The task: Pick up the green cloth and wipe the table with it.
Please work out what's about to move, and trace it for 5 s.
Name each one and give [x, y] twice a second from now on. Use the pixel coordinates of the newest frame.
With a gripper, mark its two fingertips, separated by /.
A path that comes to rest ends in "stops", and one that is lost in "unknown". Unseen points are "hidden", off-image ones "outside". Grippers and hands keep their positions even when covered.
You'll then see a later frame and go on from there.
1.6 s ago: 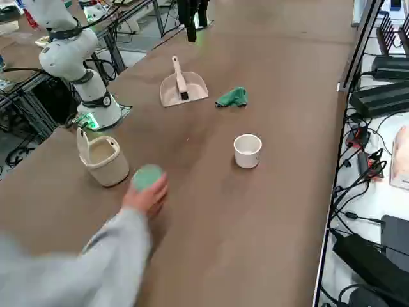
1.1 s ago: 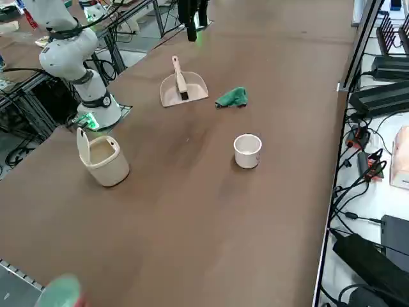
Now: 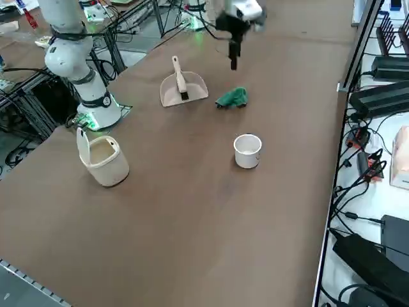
green cloth: [233, 98] [233, 98] [233, 98] [231, 98] [228, 97] [209, 113] [189, 129] [170, 145] [184, 134] [199, 124] [200, 127]
gripper: [234, 69]/[238, 57] [238, 88]/[241, 76] [239, 96]/[241, 85] [239, 102]/[240, 95] [234, 94]/[235, 93] [213, 93]/[214, 92] [184, 119]/[184, 117] [174, 142]/[175, 140] [186, 137]/[187, 136] [204, 121]/[205, 120] [211, 119]/[212, 117]

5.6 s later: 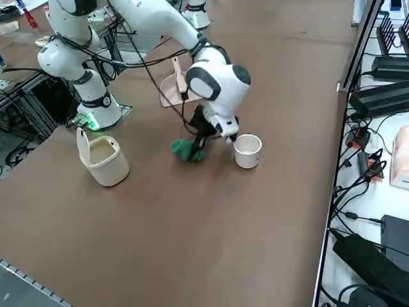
green cloth: [187, 150] [196, 136] [205, 122] [201, 130] [196, 138] [204, 127] [224, 99] [231, 91] [231, 91] [230, 94] [229, 97]
gripper: [191, 152]/[191, 151] [192, 150]/[192, 148] [213, 118]/[213, 116] [213, 120]/[213, 119] [195, 147]/[196, 145] [211, 121]/[211, 119] [227, 97]/[228, 95] [237, 86]/[238, 84] [231, 93]/[234, 90] [233, 96]/[242, 86] [234, 76]/[246, 65]

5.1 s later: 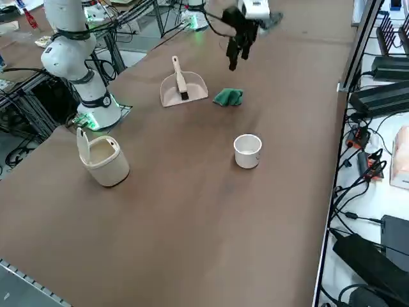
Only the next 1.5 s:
gripper: [232, 70]/[245, 59] [219, 56]/[230, 43] [203, 51]/[213, 38] [186, 46]/[198, 32]

